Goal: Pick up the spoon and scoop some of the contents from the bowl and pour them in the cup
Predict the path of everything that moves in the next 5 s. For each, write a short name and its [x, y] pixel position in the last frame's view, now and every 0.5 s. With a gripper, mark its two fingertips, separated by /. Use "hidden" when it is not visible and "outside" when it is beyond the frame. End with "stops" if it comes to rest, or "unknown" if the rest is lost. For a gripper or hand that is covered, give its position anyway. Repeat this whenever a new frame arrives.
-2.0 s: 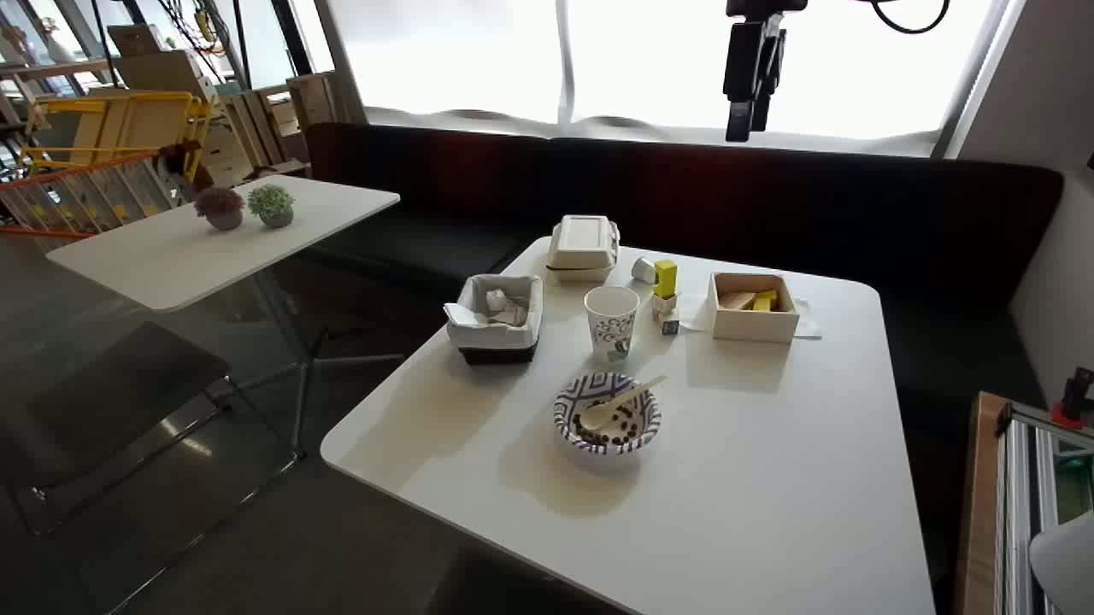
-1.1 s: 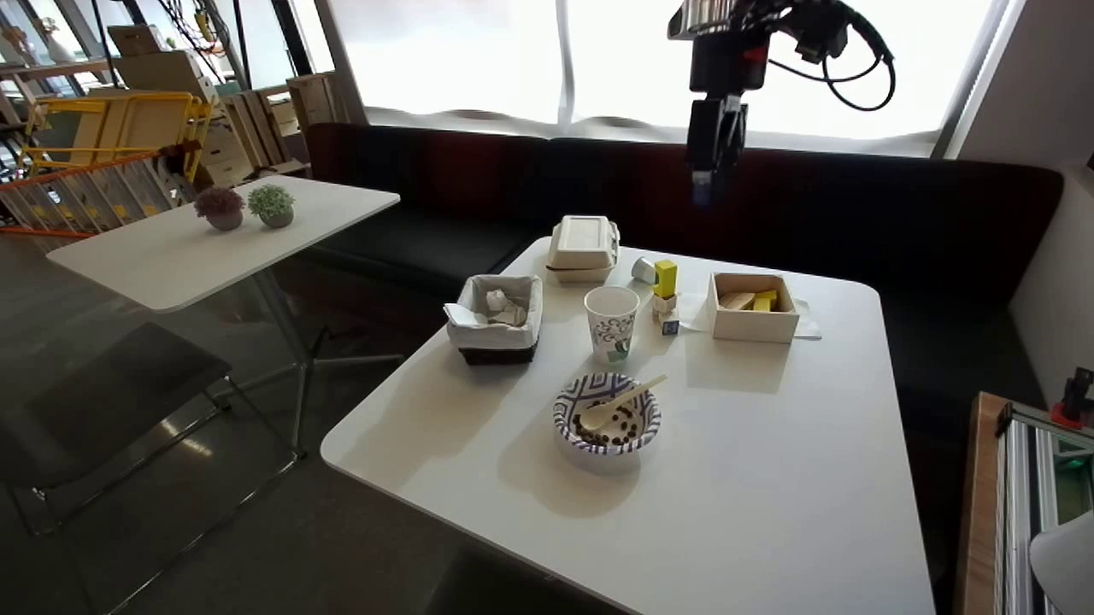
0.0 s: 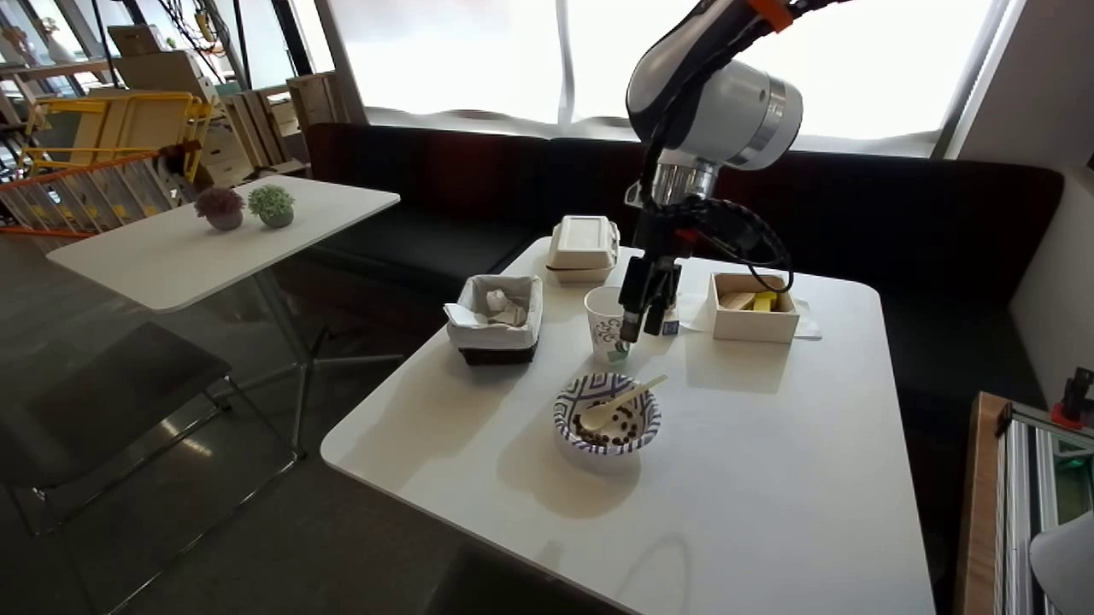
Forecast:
patterned paper bowl: [607, 420] [607, 420] [607, 420] [607, 420] [607, 420] [601, 422] [601, 421] [596, 417] [605, 410] [620, 400] [628, 392]
cream plastic spoon: [617, 405] [617, 405] [617, 405] [617, 405] [617, 405] [612, 407] [609, 407] [607, 404] [616, 397] [629, 389] [635, 389]
gripper: [650, 334]/[630, 342] [649, 334]/[629, 341] [645, 348]/[626, 355] [635, 366]/[614, 374] [625, 378]/[611, 383] [620, 386]/[618, 387] [618, 386]/[617, 386] [612, 379]/[611, 379] [622, 371]/[622, 371] [638, 360]/[638, 360] [640, 351]/[639, 351]

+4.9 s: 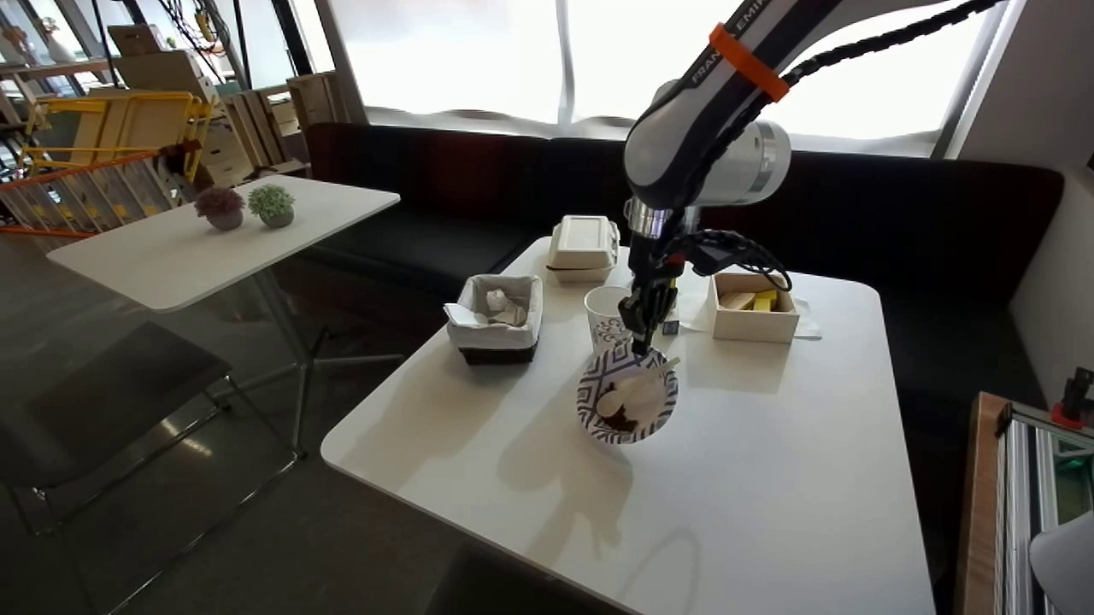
patterned paper bowl: [627, 391] [630, 394] [634, 395] [623, 390] [621, 402] [622, 411] stops
cream plastic spoon: [634, 388] [638, 398] [644, 403] [633, 399] [631, 408] [633, 415] stops
gripper: [640, 352]/[640, 352] [644, 352]/[643, 352] [648, 353]/[647, 353] [640, 350]/[640, 350] [638, 363]/[638, 364] [640, 377]/[639, 378] [650, 377]/[638, 380] [666, 356]/[641, 368] [665, 378]/[649, 415] [663, 381]/[647, 421] [650, 383]/[651, 428]

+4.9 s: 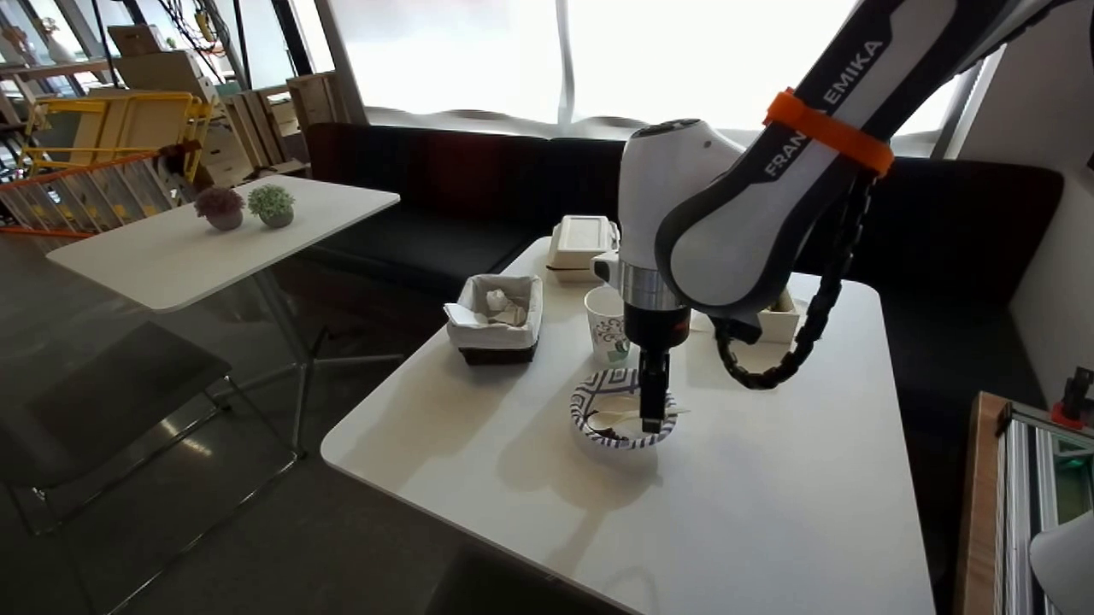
cream plastic spoon: [634, 417] [634, 417] [634, 417] [634, 417] [634, 413] [633, 412] [641, 407] [649, 402] [658, 396] [651, 395] [647, 398]
gripper: [651, 383]/[650, 428] [642, 377]/[657, 419] [623, 389]/[642, 431] [619, 395]/[635, 431] [625, 405]/[630, 418] [627, 408]/[632, 421] [624, 412]/[627, 419] [641, 396]/[643, 402] [655, 393]/[657, 400] [647, 396]/[649, 403] [644, 398]/[647, 405]

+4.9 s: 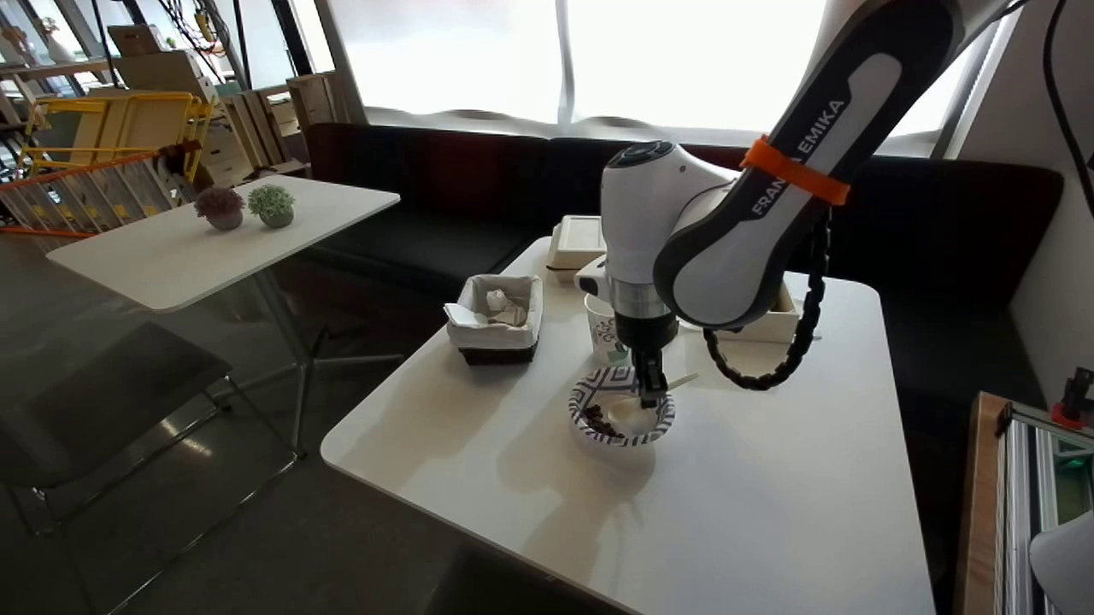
patterned paper bowl: [622, 413] [617, 413] [612, 416] [609, 418] [609, 419] [609, 419] [608, 419] [608, 419] [607, 419] [602, 422] [591, 427]
cream plastic spoon: [648, 396] [645, 401] [639, 403] [637, 404] [635, 404] [632, 403] [632, 404] [631, 405] [629, 407] [619, 411] [609, 419]
gripper: [645, 397]/[647, 404] [641, 401]/[643, 408] [634, 403]/[636, 410] [632, 403]/[634, 410] [630, 404]/[632, 411] [626, 403]/[629, 410] [630, 401]/[633, 408] [631, 403]/[634, 410] [625, 406]/[628, 413] [615, 411]/[618, 418] [604, 417]/[607, 424]

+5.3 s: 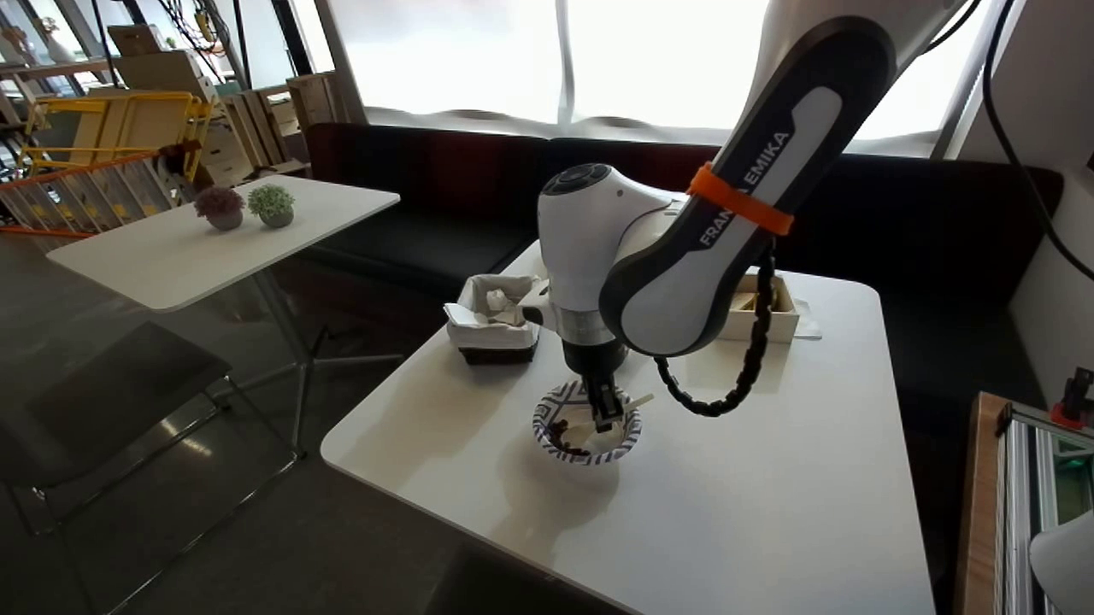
patterned paper bowl: [588, 430] [567, 435] [566, 432] [567, 430] [569, 427] [553, 441] stops
cream plastic spoon: [603, 420] [583, 425] [581, 424] [582, 420] [583, 417] [570, 436] [563, 439] [561, 437] [558, 427] [554, 380] [583, 302]
gripper: [599, 419]/[602, 427] [578, 427]/[581, 434] [576, 423]/[579, 430] [587, 407]/[590, 415] [580, 414]/[582, 421] [564, 435]/[567, 443] [559, 440]/[562, 448] [557, 439]/[559, 446] [553, 431]/[556, 438] [546, 384]/[547, 392] [590, 282]/[588, 289]

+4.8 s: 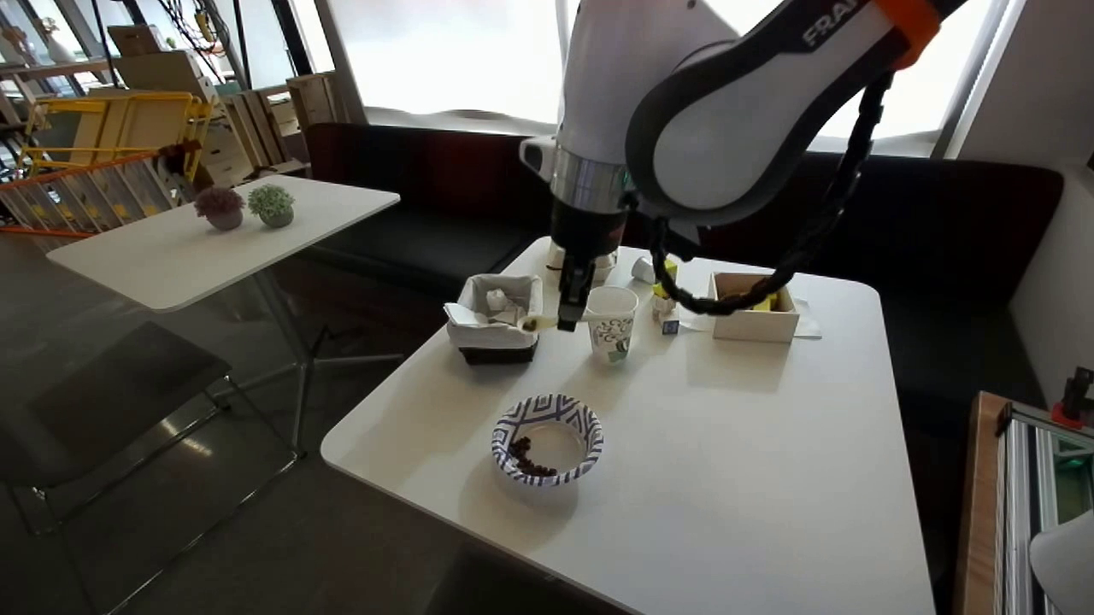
cream plastic spoon: [571, 321] [601, 273] [627, 257] [653, 252] [677, 265] [664, 278] [643, 287] [629, 290] hidden hidden hidden
gripper: [565, 321]/[564, 328] [607, 267]/[605, 274] [620, 254]/[617, 261] [649, 250]/[645, 257] [670, 260]/[666, 267] [667, 267]/[663, 276] [656, 268]/[652, 277] [641, 269]/[639, 277] [640, 267]/[637, 276] [637, 271]/[635, 279] [621, 263]/[618, 272]

